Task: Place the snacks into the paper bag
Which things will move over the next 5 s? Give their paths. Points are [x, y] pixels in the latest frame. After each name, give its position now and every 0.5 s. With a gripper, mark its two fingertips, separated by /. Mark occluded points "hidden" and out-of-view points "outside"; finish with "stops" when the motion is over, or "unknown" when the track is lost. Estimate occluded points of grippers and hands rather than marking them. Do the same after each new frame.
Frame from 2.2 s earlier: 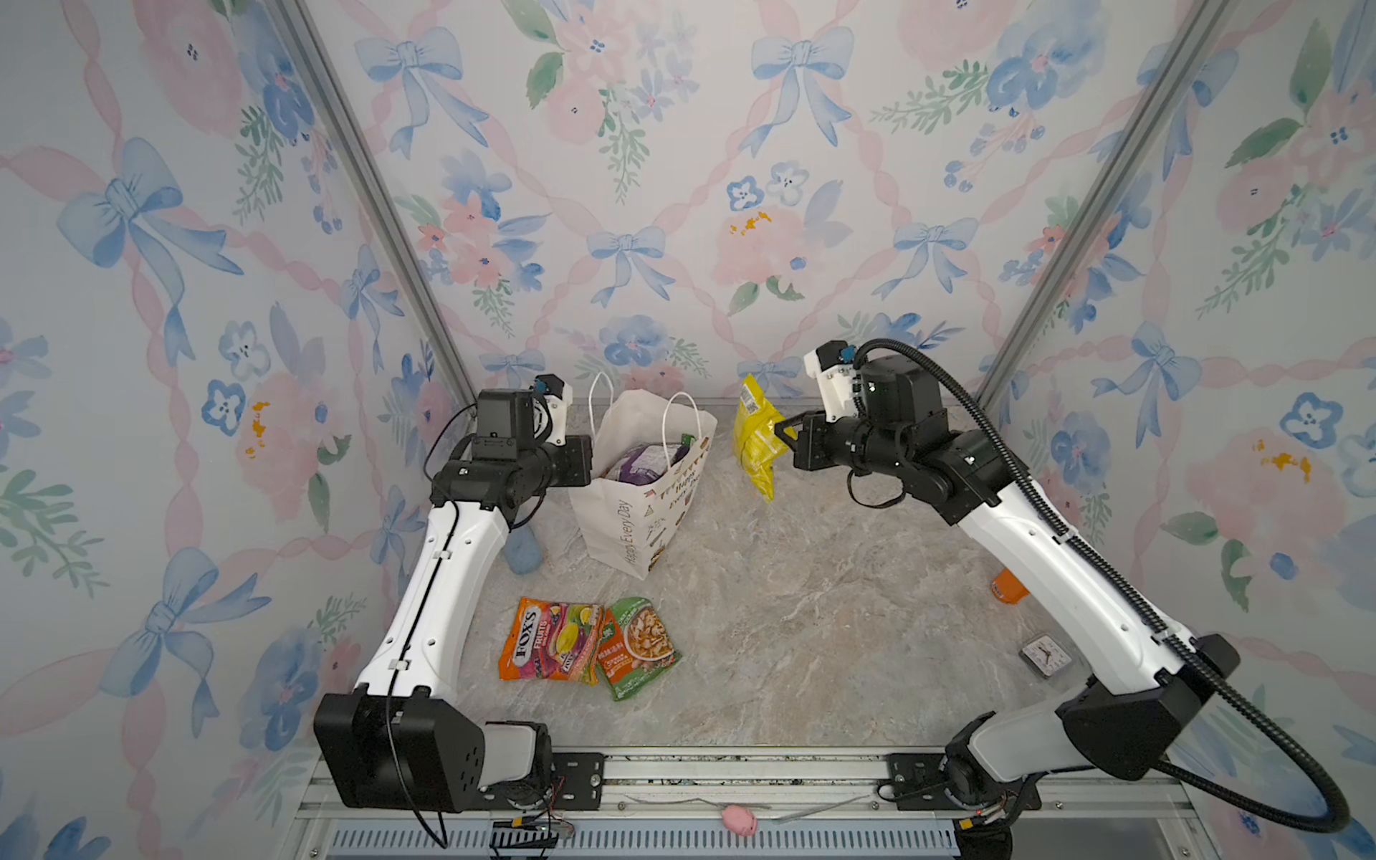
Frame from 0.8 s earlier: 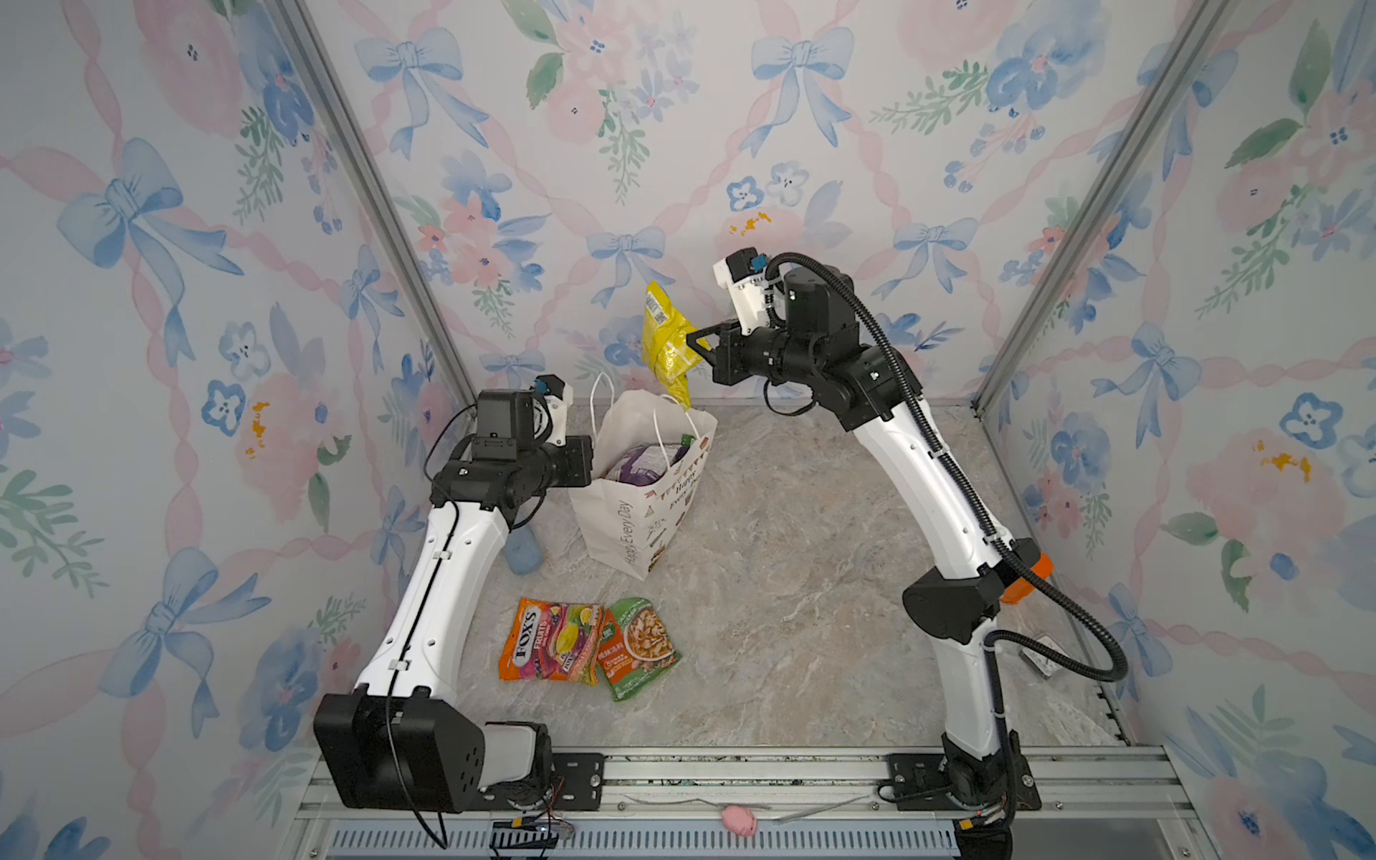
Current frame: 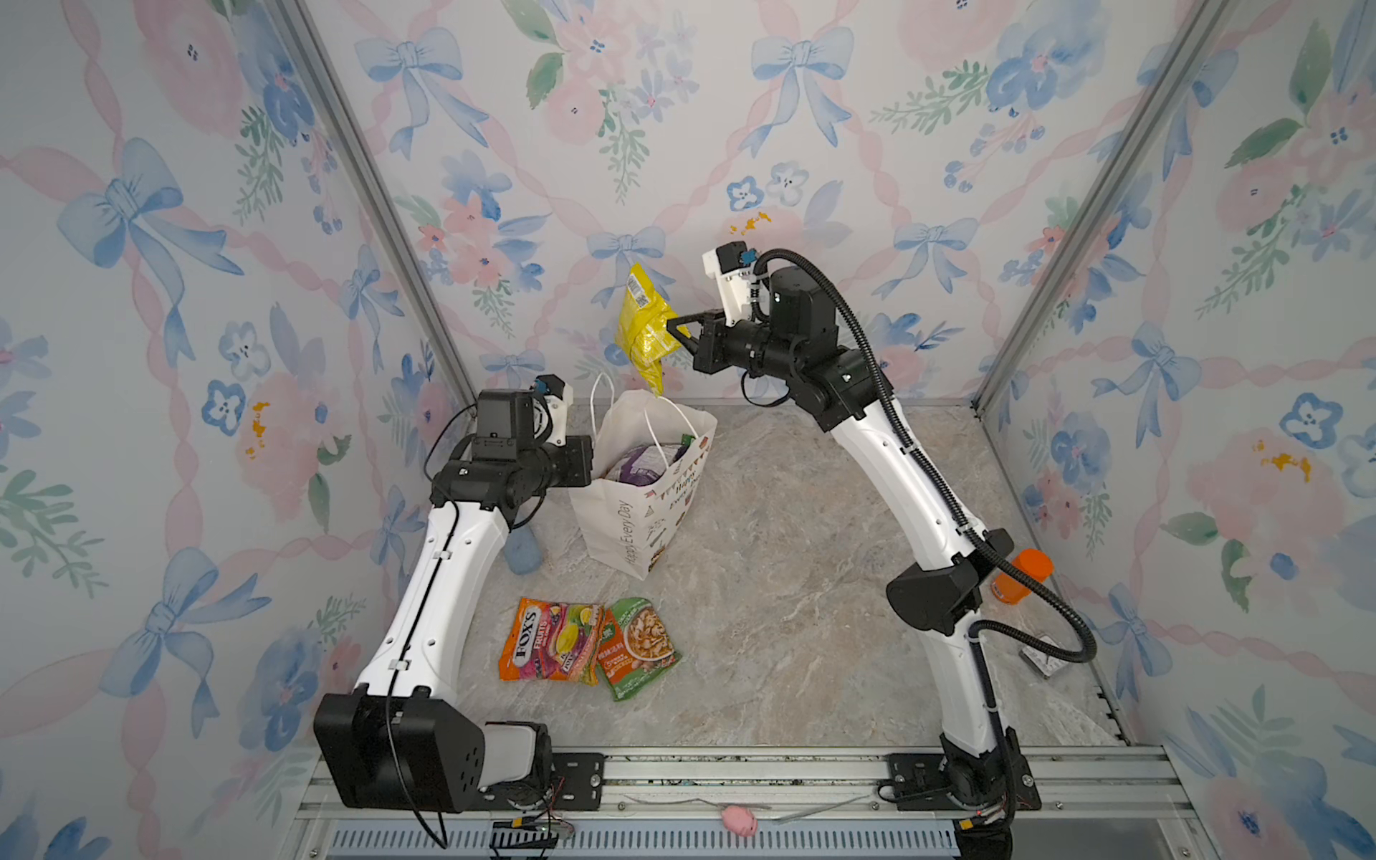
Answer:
yellow snack bag: [645, 325] [643, 331] [655, 372] [658, 400] [656, 414] [648, 417] [638, 415] [632, 405] [628, 395] [628, 418] [632, 436]
robot's right gripper: [667, 325]/[668, 325] [664, 331]/[665, 330] [676, 386]/[677, 386] [674, 403]/[675, 402] [658, 405]/[659, 405] [643, 400]/[643, 399] [638, 403]/[638, 402] [639, 401]/[640, 401] [644, 385]/[645, 385] [644, 411]/[644, 410] [644, 424]/[653, 419]

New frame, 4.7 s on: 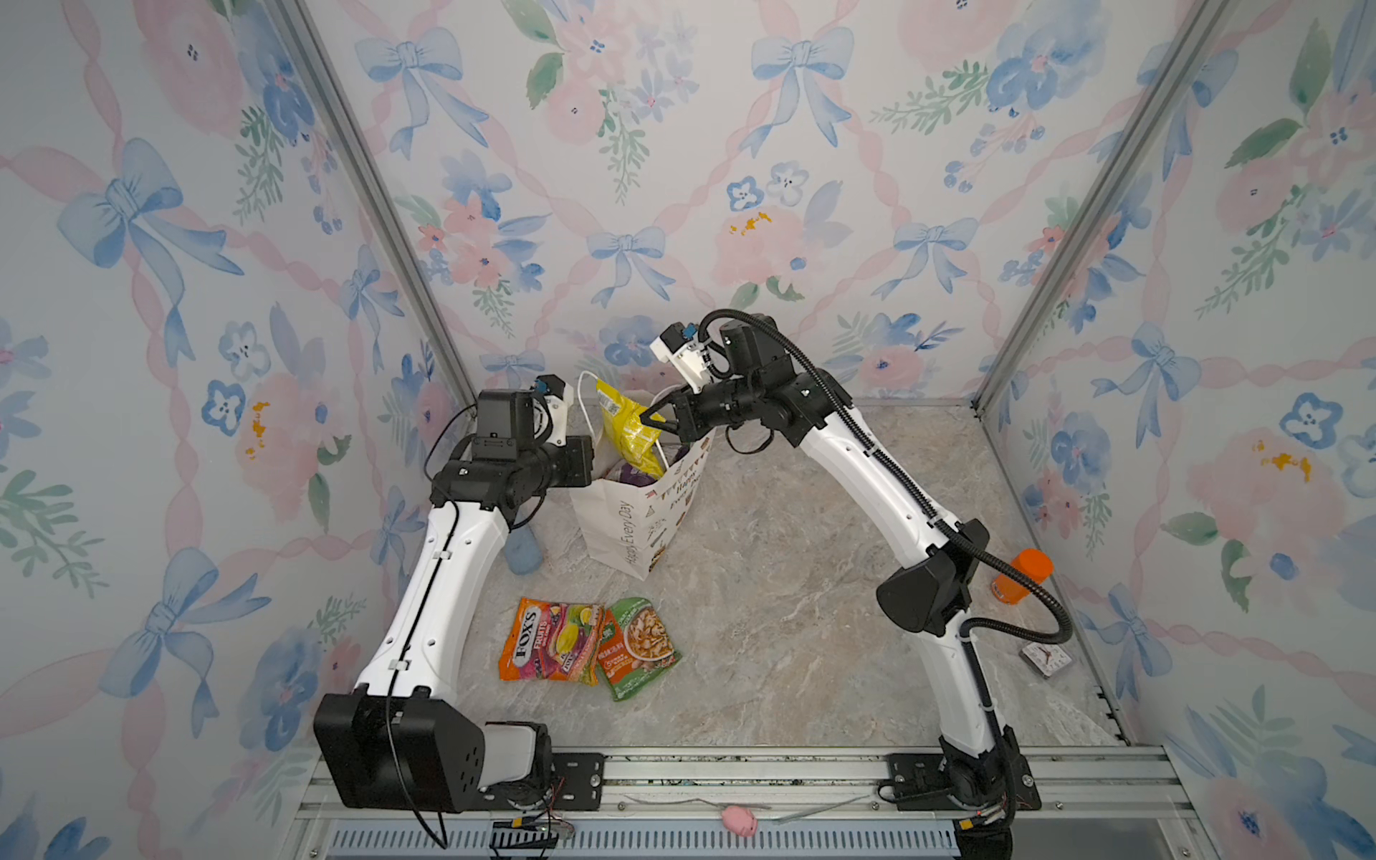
yellow snack bag: [628, 428] [631, 436] [631, 437] [632, 438] [632, 444] [635, 446] [649, 438] [653, 439] [644, 448] [636, 456] [636, 457]
robot's right gripper: [644, 418]/[644, 418] [649, 407]/[670, 398] [665, 399]/[687, 390] [679, 431]/[703, 416] [628, 434]/[647, 421] [629, 441]/[648, 430] [655, 423]/[670, 416] [661, 422]/[662, 422] [658, 421]/[659, 420] [628, 472]/[651, 445] [638, 446]/[648, 436]

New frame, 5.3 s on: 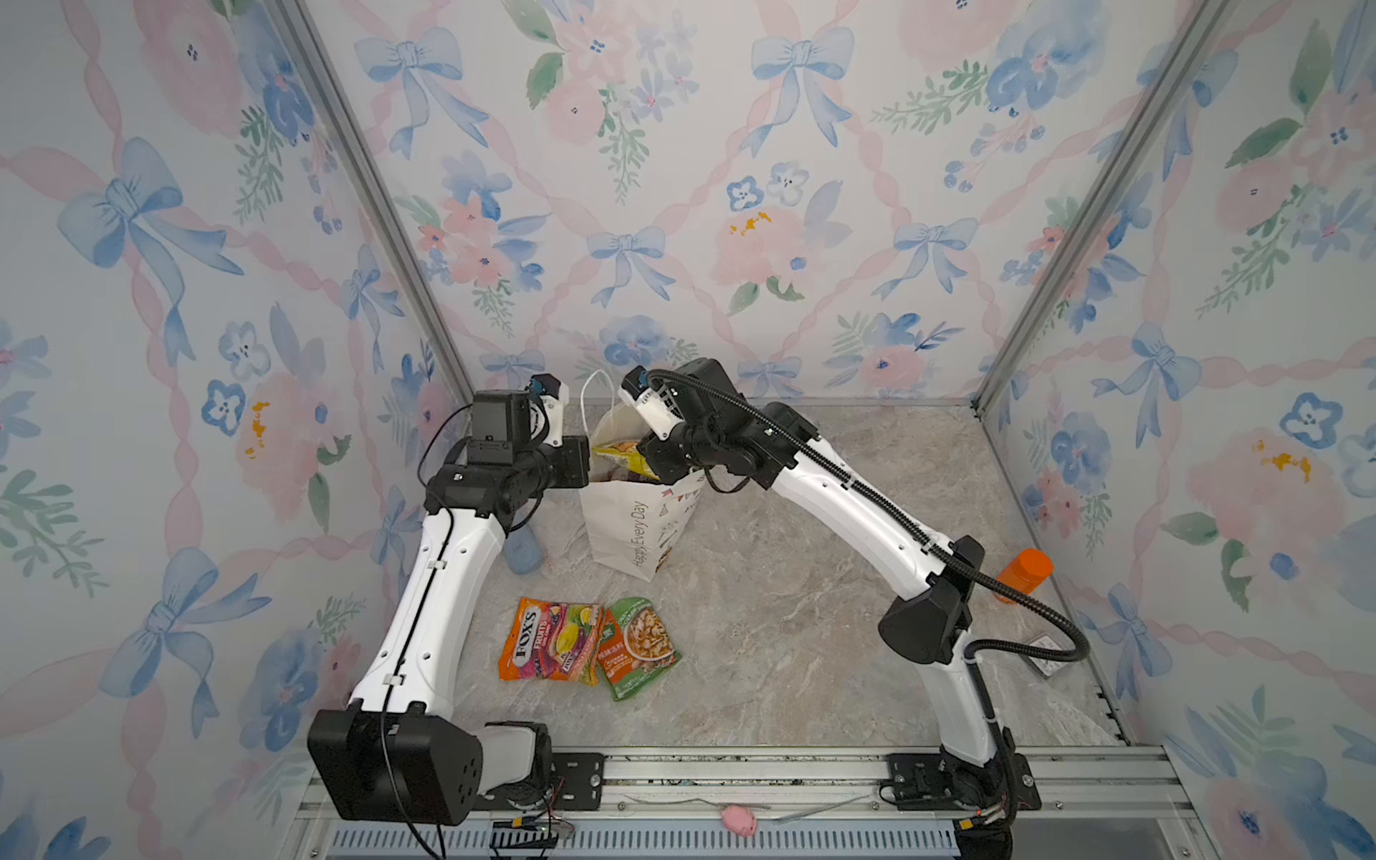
robot's right gripper: [640, 448]/[647, 442] [638, 460]/[644, 455] [654, 434]/[680, 415] [686, 532]/[713, 524] [620, 602]/[646, 596] [595, 603]/[618, 598] [619, 599]/[641, 594] [612, 607]/[633, 599] [596, 627]/[617, 617] [590, 628]/[612, 619] [586, 624]/[605, 617]

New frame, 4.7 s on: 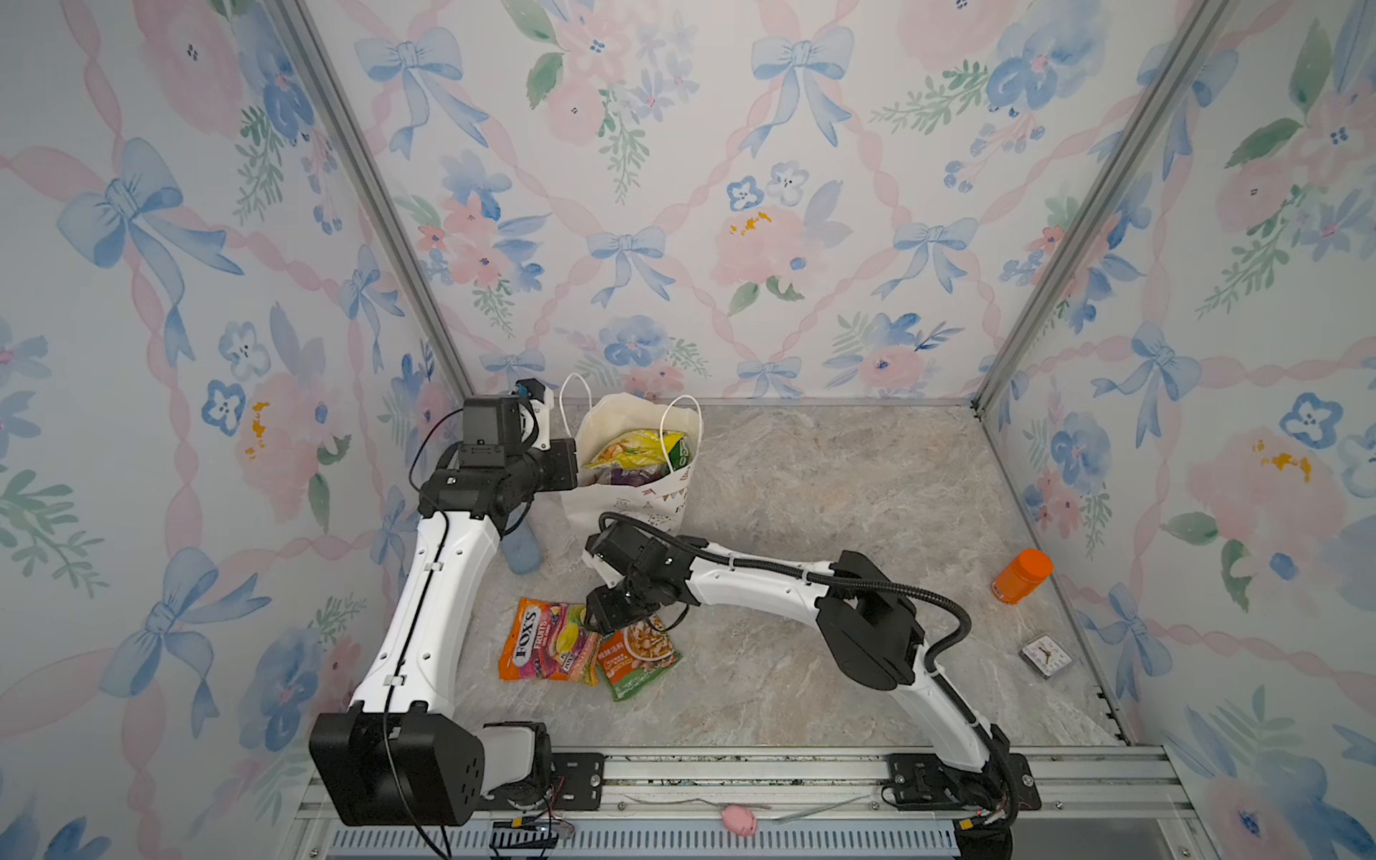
orange and pink Fox's candy bag: [553, 641] [547, 644] [551, 645] [553, 645] [553, 645] [553, 645] [559, 643] [570, 639] [602, 612] [643, 577] [686, 540]
robot's right gripper: [587, 625]/[608, 616] [590, 623]/[603, 618] [610, 621]/[611, 621] [623, 600]/[626, 599] [593, 609]/[614, 604] [588, 615]/[608, 610] [590, 620]/[605, 617] [611, 619]/[612, 619] [639, 588]/[640, 588] [661, 554]/[662, 554] [689, 509]/[690, 509]

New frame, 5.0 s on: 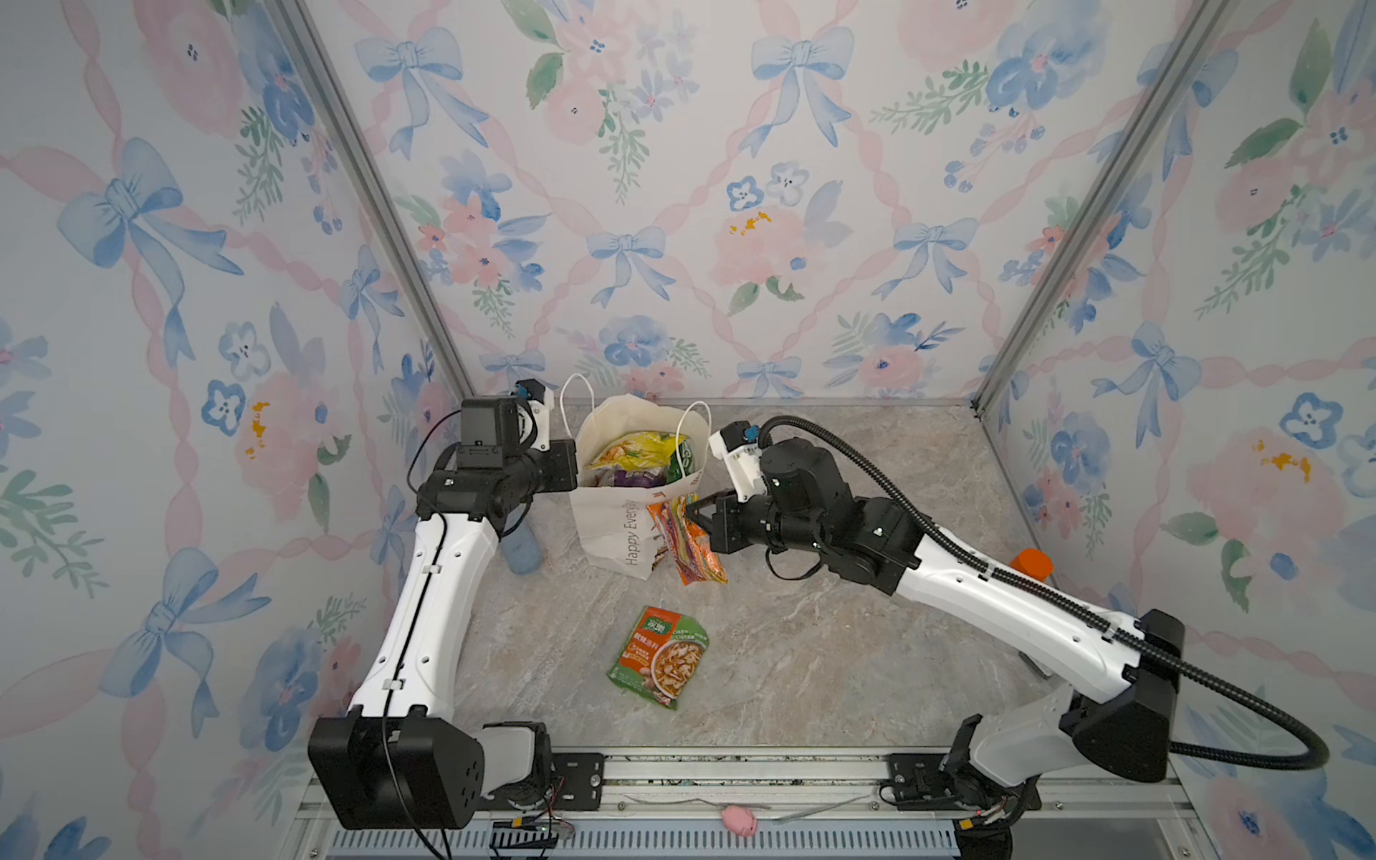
orange and pink Fox's candy bag: [686, 540] [664, 473] [634, 447] [621, 425] [621, 432] [619, 450] [633, 459] stops
robot's right gripper: [688, 509]/[690, 509] [676, 450]/[677, 450] [628, 409]/[629, 409] [617, 383]/[618, 383] [620, 394]/[620, 394] [627, 416]/[628, 416] [654, 423]/[679, 417] [687, 412]/[719, 403] [639, 430]/[669, 415] [642, 455]/[667, 440] [640, 465]/[664, 451]

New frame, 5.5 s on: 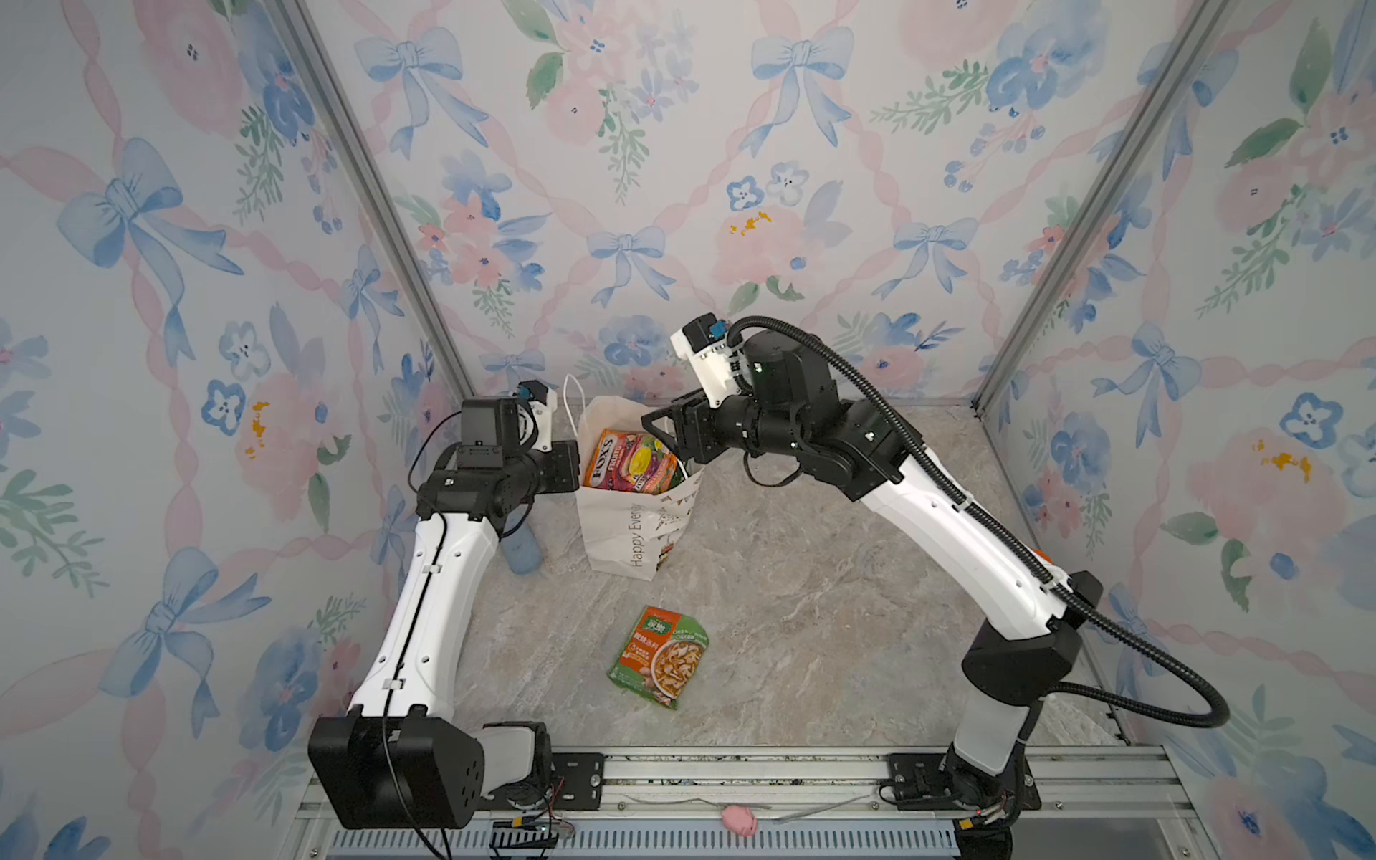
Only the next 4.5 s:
green and orange food packet: [658, 656] [658, 656] [658, 656] [658, 656] [657, 656] [655, 656] [668, 620] [688, 586] [696, 566] [703, 540]
robot's right gripper: [644, 421]/[673, 405] [697, 548]/[721, 535] [695, 624]/[715, 612] [681, 636]/[702, 623] [680, 638]/[698, 625] [695, 626]/[696, 625] [701, 589]/[702, 589] [707, 564]/[708, 564] [708, 539]/[709, 539] [698, 500]/[698, 499]

